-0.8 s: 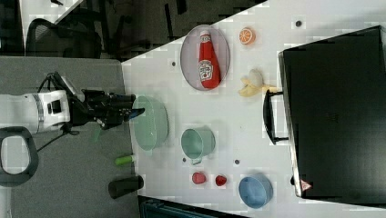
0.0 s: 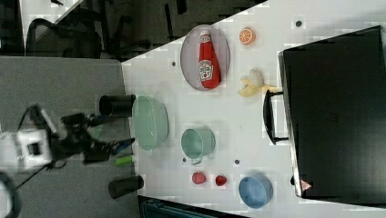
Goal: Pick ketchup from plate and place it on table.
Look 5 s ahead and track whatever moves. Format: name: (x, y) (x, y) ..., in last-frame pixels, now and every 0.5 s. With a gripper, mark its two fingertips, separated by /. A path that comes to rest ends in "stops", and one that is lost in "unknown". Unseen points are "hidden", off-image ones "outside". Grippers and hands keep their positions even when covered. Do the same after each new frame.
red ketchup bottle: (209, 61) (209, 61) (209, 61) (209, 61) (208, 60) (207, 56) (204, 54) (191, 59) (170, 69) (151, 80) (194, 112)
black robot gripper: (134, 140)/(107, 117) (164, 122)/(142, 106) (194, 104)/(176, 94) (207, 85)/(192, 79) (214, 71)/(200, 67) (221, 66)/(204, 63) (218, 65)/(201, 62) (205, 72)/(188, 69) (186, 84)/(168, 83) (170, 97)/(151, 97) (208, 129)/(191, 126)

